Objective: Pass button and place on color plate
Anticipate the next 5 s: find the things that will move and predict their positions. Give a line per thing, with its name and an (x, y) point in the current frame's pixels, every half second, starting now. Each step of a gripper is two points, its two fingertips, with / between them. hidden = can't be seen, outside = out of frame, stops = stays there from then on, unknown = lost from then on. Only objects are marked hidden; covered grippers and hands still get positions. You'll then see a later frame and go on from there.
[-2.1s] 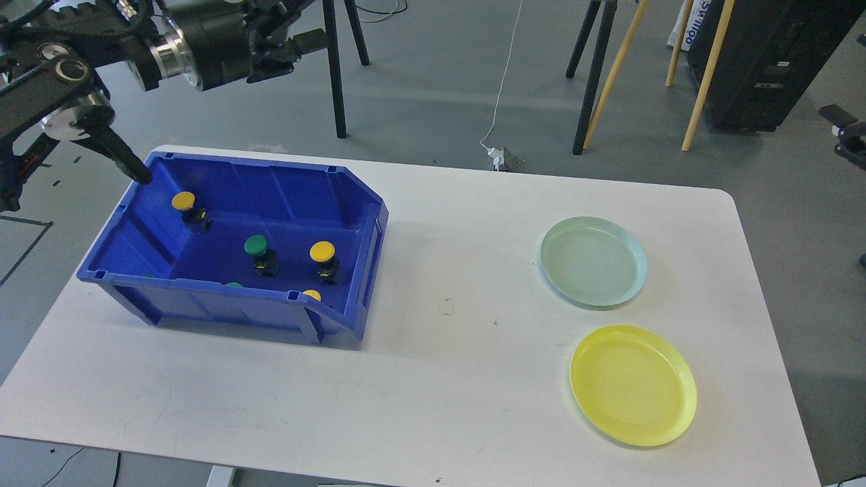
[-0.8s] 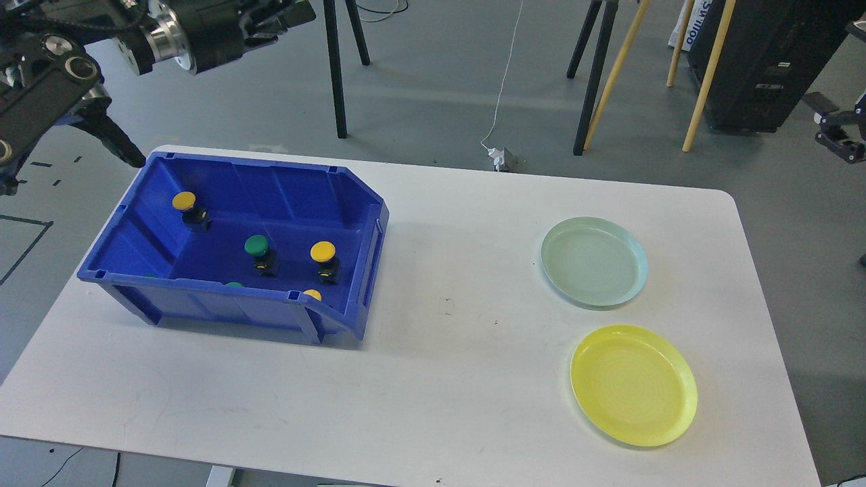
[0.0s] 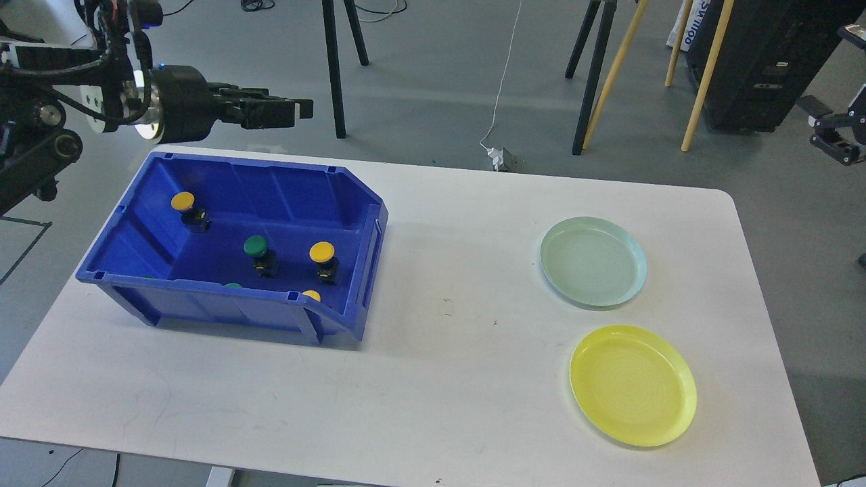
green push button: (261, 256) (261, 256) (261, 256) (262, 256) (262, 255) (257, 246) (234, 196) hidden hidden (543, 4) (551, 3)
robot's left gripper: (300, 112)/(258, 103) (271, 198)/(228, 173) (254, 248)/(210, 229) (273, 257)/(231, 241) (274, 256)/(252, 247) (259, 249)/(248, 246) (232, 174)/(219, 171) outside (505, 11)/(498, 26) outside/(520, 10) outside/(527, 7)
robot's right gripper: (844, 30)/(804, 95) (838, 33)/(802, 98) (821, 50)/(790, 113) (809, 60)/(781, 122) (810, 60)/(782, 122) (802, 66)/(775, 126) (774, 53)/(744, 114) (748, 22)/(710, 85) outside/(628, 59) outside/(577, 41) outside/(538, 30)

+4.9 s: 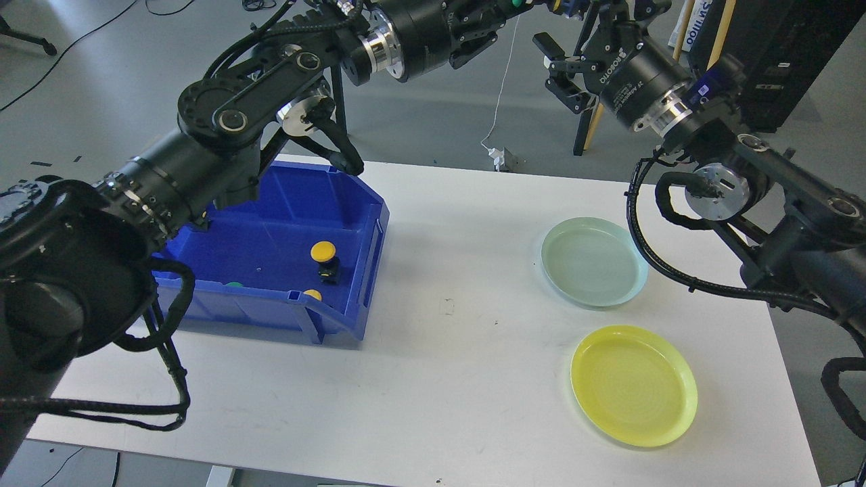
green push button: (552, 3) (544, 4) (538, 6) (566, 59) (602, 124) (624, 227) (600, 255) (561, 265) (571, 271) stops
robot's left gripper: outside/(528, 7) outside/(521, 9) outside/(519, 9) outside/(493, 36) outside/(421, 19) outside outside outside (310, 81)/(271, 95) (323, 269)/(285, 247) (327, 272)/(289, 251)
robot's right gripper: outside/(539, 31) outside outside outside (622, 29)/(618, 38) (628, 215)/(628, 226) (614, 226)/(618, 259) (664, 188)/(662, 232) (809, 91)/(783, 148) outside/(842, 153) (860, 146)/(843, 201)

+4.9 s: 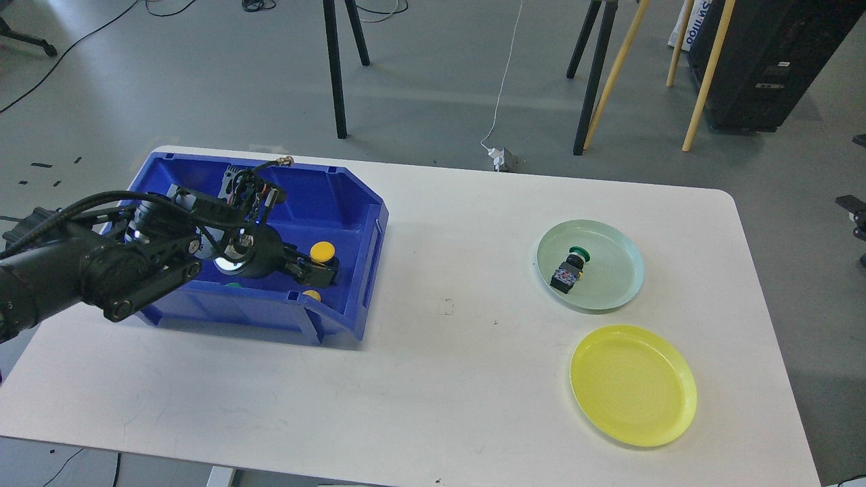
yellow push button: (326, 262) (327, 262) (327, 261) (297, 210) (345, 109) (448, 48) (509, 13) (514, 9) (510, 7) (513, 11) (556, 41)
robot's left gripper: (324, 275)/(285, 254) (342, 267)/(309, 251) (325, 259)/(317, 256) (291, 207)/(283, 203) (333, 97)/(326, 99) (452, 19)/(446, 28) outside/(483, 9) outside/(490, 11) outside/(490, 6) outside/(461, 32) outside/(401, 23)
robot's right gripper: (861, 140)/(843, 196) (858, 158)/(841, 213) (854, 160)/(838, 215) (838, 162)/(823, 216) (783, 117)/(763, 171) (638, 5)/(609, 69) outside/(552, 46) outside/(516, 20) outside/(513, 1) outside/(513, 3) (604, 37)/(600, 48)

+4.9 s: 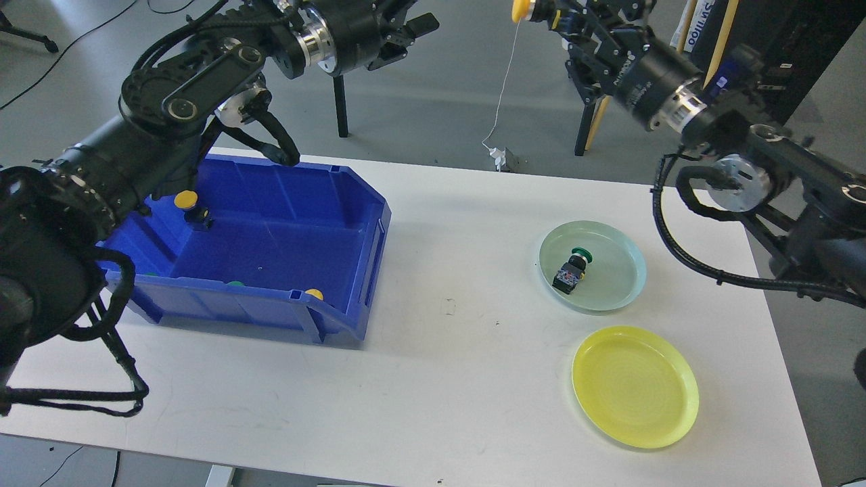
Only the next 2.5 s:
yellow push button: (548, 14) (593, 165) (638, 316) (642, 356) (636, 353) (633, 352)
robot's left gripper: outside/(425, 30) outside outside outside outside unknown
robot's right gripper: (575, 3)/(571, 15) (674, 237)/(672, 248) (682, 340)/(684, 371) (680, 328)/(685, 379) (782, 104)/(753, 162) unknown

